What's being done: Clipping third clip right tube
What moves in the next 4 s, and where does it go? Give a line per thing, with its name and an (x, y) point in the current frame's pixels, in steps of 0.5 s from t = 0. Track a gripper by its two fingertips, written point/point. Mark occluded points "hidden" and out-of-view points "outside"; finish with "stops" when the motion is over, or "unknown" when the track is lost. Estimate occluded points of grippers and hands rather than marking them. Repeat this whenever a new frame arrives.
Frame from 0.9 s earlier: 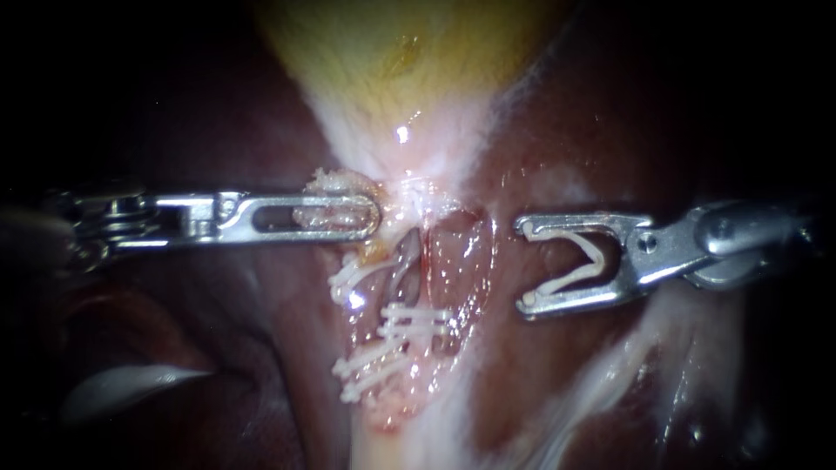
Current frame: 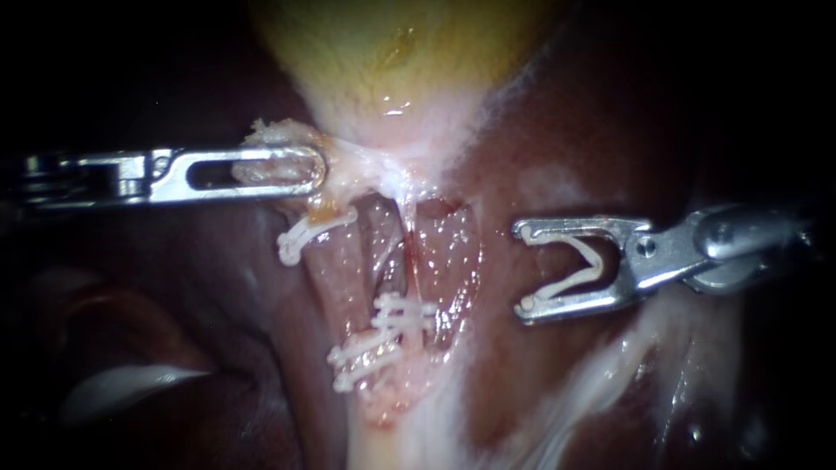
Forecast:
white surgical clip: (563, 266) (509, 256) (455, 245) (411, 249) (408, 260) (408, 238) (409, 217) (405, 217) (398, 225)
right gripper: (513, 228)/(515, 312) (466, 219)/(459, 295) (418, 210)/(404, 278) (375, 215)/(364, 283) (370, 230)/(363, 298) (369, 212)/(360, 270) (368, 195)/(357, 242) (362, 201)/(355, 239) (354, 215)/(349, 236)

